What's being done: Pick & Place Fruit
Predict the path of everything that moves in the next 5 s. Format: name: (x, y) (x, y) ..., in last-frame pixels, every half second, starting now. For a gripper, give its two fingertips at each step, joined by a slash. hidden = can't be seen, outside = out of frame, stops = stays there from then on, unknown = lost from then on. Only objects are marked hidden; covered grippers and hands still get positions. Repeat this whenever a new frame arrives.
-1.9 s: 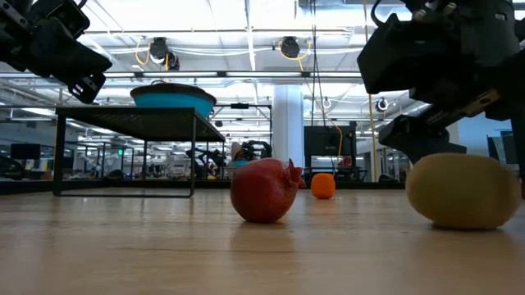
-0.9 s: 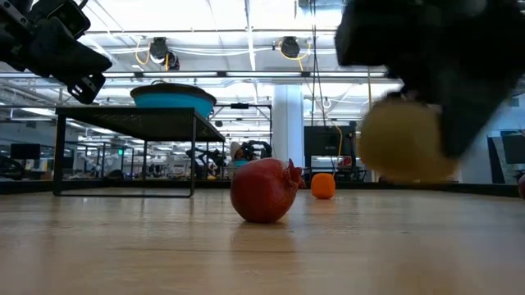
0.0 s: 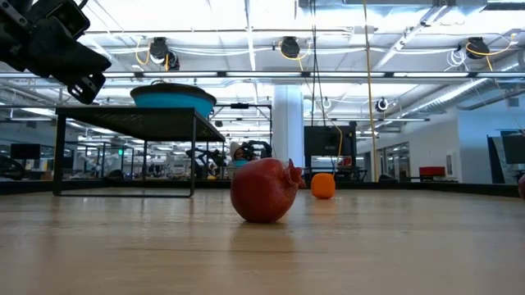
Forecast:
brown kiwi: hidden hidden hidden hidden (273, 0) (267, 0) (262, 0) stops
robot's left gripper: (109, 67)/(107, 65) (109, 68)/(107, 66) (109, 68)/(107, 66) (109, 68)/(108, 66) (118, 69)/(117, 67) (139, 30)/(139, 27) outside outside outside (260, 9)/outside (264, 11)/outside
robot's right gripper: outside outside outside outside (260, 4)/(275, 9) (263, 22)/(271, 8) (259, 16)/(266, 2) (258, 16)/(266, 2) (258, 16)/(266, 1) (258, 19)/(266, 5) (258, 22)/(266, 7)

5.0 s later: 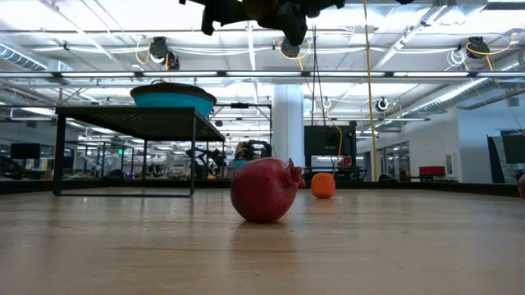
brown kiwi: (262, 3) (254, 15) (208, 29) (176, 51) (170, 68) (169, 76) (168, 83) (167, 85) (167, 86) (167, 87) hidden
robot's left gripper: (264, 11)/outside (255, 19)/(264, 10) (208, 31)/(219, 27) (176, 53)/(187, 51) (170, 71)/(181, 68) (173, 82)/(185, 79) (174, 90)/(187, 86) (170, 93)/(185, 87) stops
robot's right gripper: (258, 22)/(266, 7) (273, 44)/(284, 28) (281, 54)/(294, 44) (266, 48)/(272, 51) (262, 24)/(262, 25) outside outside outside outside stops

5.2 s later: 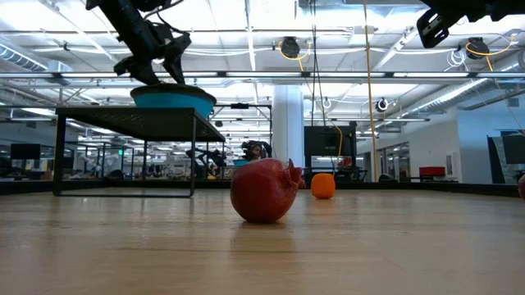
robot's left gripper: (166, 90)/(185, 85) (182, 39)/(193, 28) (192, 21)/(194, 19) (174, 5)/(174, 5) (164, 0)/outside outside outside outside (118, 8)/(117, 7) (118, 16)/(117, 15) (118, 16)/(117, 15)
robot's right gripper: outside outside (414, 5)/(414, 5) (399, 4)/(399, 4) outside outside outside outside outside outside outside

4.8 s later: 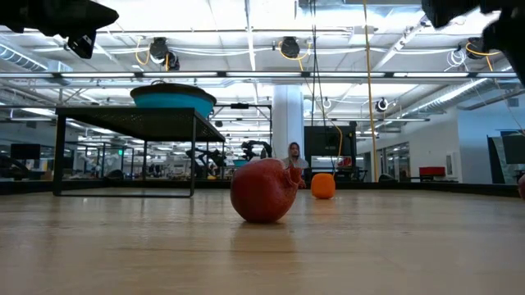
dark red apple: (523, 187) (523, 187) (523, 187) (523, 187) (522, 180) (519, 170) hidden hidden hidden hidden (322, 26)
robot's left gripper: (118, 16)/(117, 15) (118, 16)/(117, 15) (118, 16)/(117, 15) (118, 16)/(118, 15) (118, 15)/(118, 14) (118, 15)/(118, 14) (118, 16)/(118, 15) (118, 16)/(117, 14) (119, 16)/(117, 14) (118, 16)/(117, 14) outside
robot's right gripper: outside outside outside outside outside (500, 94)/(493, 134) outside outside outside outside (316, 33)/(320, 59)

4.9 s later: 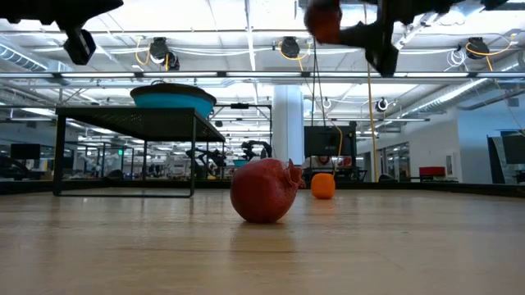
dark red apple: (323, 21) (317, 47) (307, 15) hidden hidden hidden hidden hidden hidden hidden (267, 0)
robot's left gripper: (122, 0)/(122, 0) outside outside outside outside outside outside outside outside outside outside
robot's right gripper: (314, 8)/(317, 40) (310, 50)/(310, 62) (297, 12)/(296, 16) outside outside outside outside outside outside (360, 15)/(356, 17) outside

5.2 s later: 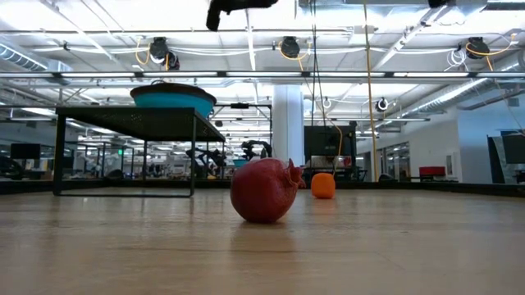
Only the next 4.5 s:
dark red apple: (267, 0) (251, 16) (235, 48) (200, 58) (172, 77) hidden hidden hidden hidden hidden
robot's left gripper: (270, 3)/outside (251, 23)/(262, 12) (235, 52)/(246, 47) (198, 64)/(210, 61) (165, 85)/(180, 82) (161, 87)/(172, 87) (160, 91)/(167, 91) (156, 101)/(162, 101) (157, 101)/(162, 101) (156, 98)/(165, 99)

